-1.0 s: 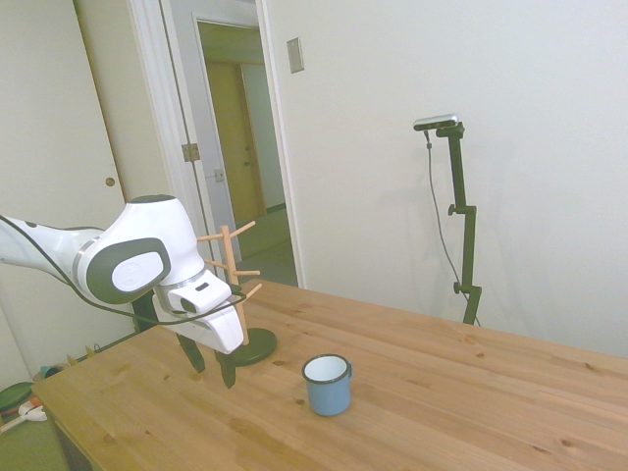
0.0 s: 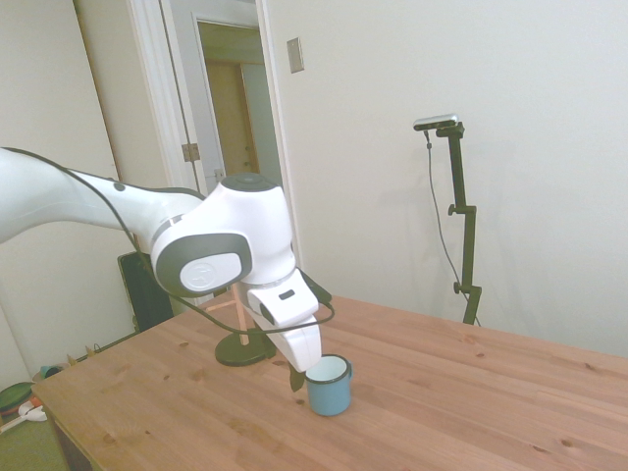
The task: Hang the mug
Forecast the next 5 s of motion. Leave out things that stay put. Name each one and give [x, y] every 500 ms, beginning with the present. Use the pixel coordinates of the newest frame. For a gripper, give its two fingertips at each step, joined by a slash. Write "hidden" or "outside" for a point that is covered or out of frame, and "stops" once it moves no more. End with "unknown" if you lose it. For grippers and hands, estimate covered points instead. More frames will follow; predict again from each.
blue enamel mug: [328, 385] [328, 385] [328, 385] [328, 385] [328, 385] [328, 383] [329, 380] [331, 377] [335, 364] [298, 321] [257, 304]
gripper: [295, 385]/[271, 355] [327, 381]/[305, 350] [340, 388]/[319, 357] [344, 398]/[325, 366] [344, 404]/[326, 374] [344, 402]/[328, 375] [343, 397]/[333, 382] [338, 391]/[336, 387] [346, 369]/[346, 369] [315, 327]/[315, 327] [273, 307]/[273, 307]

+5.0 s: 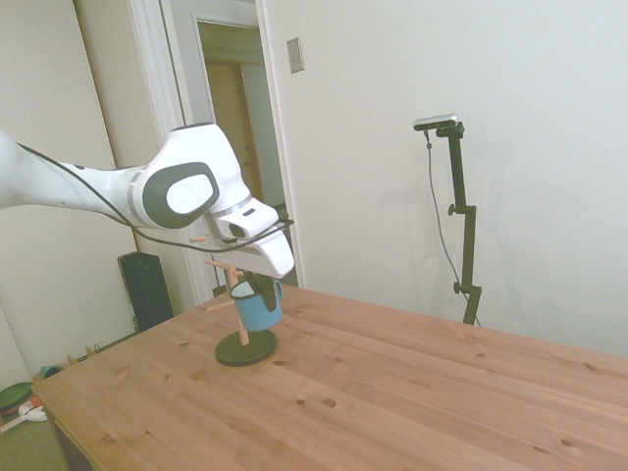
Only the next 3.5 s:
blue enamel mug: [257, 304] [248, 293] [249, 282] [246, 280] [240, 285] [239, 290] [244, 294] [247, 300]
gripper: [273, 307]/[273, 307] [262, 293]/[262, 293] [263, 280]/[263, 280] [260, 279]/[260, 279] [253, 283]/[253, 283] [252, 290]/[252, 290] [253, 294]/[253, 294] [257, 294]/[251, 293]

